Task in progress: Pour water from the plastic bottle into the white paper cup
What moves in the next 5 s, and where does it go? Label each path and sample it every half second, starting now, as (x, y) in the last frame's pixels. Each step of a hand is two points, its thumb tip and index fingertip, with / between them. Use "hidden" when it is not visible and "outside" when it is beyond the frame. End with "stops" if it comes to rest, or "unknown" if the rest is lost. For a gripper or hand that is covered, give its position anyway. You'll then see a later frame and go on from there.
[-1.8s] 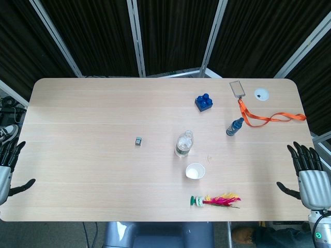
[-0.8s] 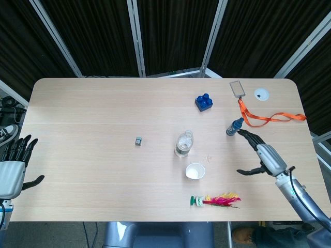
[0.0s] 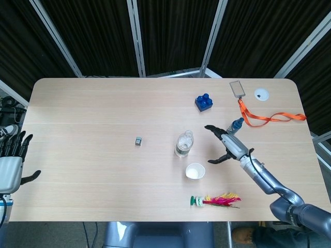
clear plastic water bottle: (184, 144) (184, 144) (184, 144) (184, 143) (185, 141) (198, 135) (231, 141) (229, 148) (228, 153) stops
right hand: (208, 161)/(205, 127) (193, 158)/(190, 126) (181, 155)/(179, 125) (177, 152)/(176, 129) (177, 148)/(178, 136) (189, 142)/(190, 130) (221, 149)/(222, 135) (224, 155)/(223, 141) (227, 160)/(223, 145) (228, 160)/(222, 145) (227, 160)/(220, 144)

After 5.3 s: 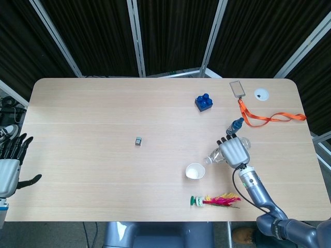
clear plastic water bottle: (229, 151) (228, 152) (227, 152) (229, 151) (229, 151) (229, 150) (228, 151) (224, 153) (215, 151) (208, 142) (202, 141)
left hand: (41, 175)/(33, 137) (41, 176)/(34, 138) (42, 177)/(35, 138) (42, 177)/(35, 139) (42, 177)/(35, 139) (42, 177)/(35, 139) (42, 177)/(35, 139) (43, 178)/(36, 140) (44, 178)/(38, 140) (47, 179)/(42, 141) (47, 177)/(42, 140)
right hand: (227, 160)/(219, 144) (226, 160)/(217, 145) (225, 160)/(217, 145) (226, 160)/(217, 145) (226, 160)/(217, 145) (226, 160)/(217, 145) (225, 160)/(217, 145) (222, 161)/(215, 145) (211, 161)/(209, 143) (198, 149)/(201, 135) (193, 145)/(195, 134)

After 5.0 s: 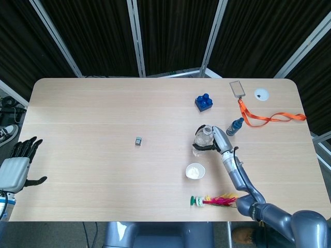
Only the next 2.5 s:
right hand: (193, 145)/(195, 134) (194, 147)/(195, 127) (198, 153)/(201, 121) (216, 158)/(217, 124) (244, 158)/(250, 123) (260, 169)/(270, 132)

